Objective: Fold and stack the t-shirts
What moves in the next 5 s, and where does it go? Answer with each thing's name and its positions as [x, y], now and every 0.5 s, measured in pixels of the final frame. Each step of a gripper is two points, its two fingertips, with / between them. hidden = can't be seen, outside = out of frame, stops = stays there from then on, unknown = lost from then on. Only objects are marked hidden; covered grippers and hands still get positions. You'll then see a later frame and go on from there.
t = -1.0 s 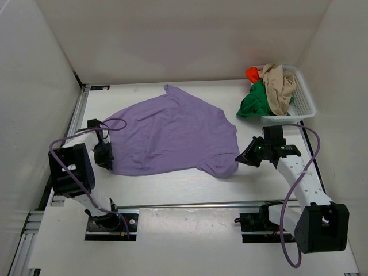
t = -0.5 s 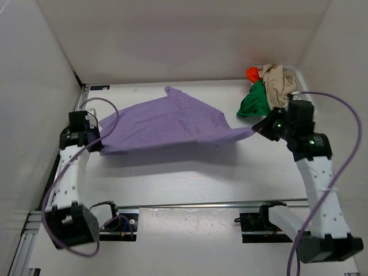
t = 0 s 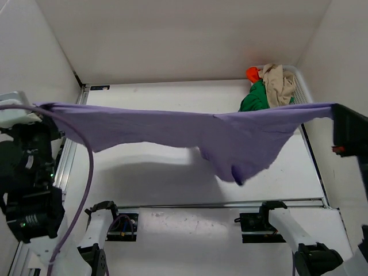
purple t-shirt: [202, 133] [178, 147] [170, 142] [171, 134] [171, 135] [171, 135] [170, 135] [170, 135] [169, 136] [168, 136] [171, 143]
robot's left gripper: [41, 102]/[43, 102] [70, 88]/[71, 87] [103, 106]/[104, 106] [105, 113]/[106, 113] [103, 115]/[104, 114] [102, 118]/[104, 117] [85, 127]/[99, 125] [90, 129]/[104, 127] [92, 151]/[108, 148] [88, 150]/[104, 146] [99, 153]/[100, 153]
robot's right gripper: [337, 97]/[337, 97] [281, 60]/[281, 60] [237, 78]/[237, 78] [231, 101]/[231, 101] [225, 110]/[225, 110] [222, 116]/[222, 116] [218, 119]/[218, 119] [219, 122]/[219, 122] [221, 142]/[233, 148] [203, 171]/[211, 175] [216, 177]/[216, 177]

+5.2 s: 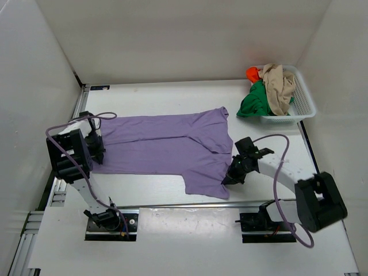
purple t-shirt: [174, 150] [178, 156] stops
robot's left gripper: [100, 164]/[101, 163] [85, 147]/[99, 143] [99, 154]/[111, 151] [102, 156]/[112, 154] [105, 155]/[107, 155] [106, 155]/[107, 155] [106, 155]/[107, 155] [106, 153]/[107, 152] [103, 130]/[104, 130] [106, 124]/[107, 124] [111, 133]/[112, 132]
robot's right gripper: [223, 183]/[223, 183] [225, 167]/[233, 171] [229, 150]/[236, 153] [226, 149]/[234, 152] [227, 146]/[236, 150] [231, 148]/[238, 150] [234, 148]/[238, 149] [236, 147]/[236, 147] [232, 101]/[232, 101] [228, 100]/[232, 103] [221, 117]/[226, 120]

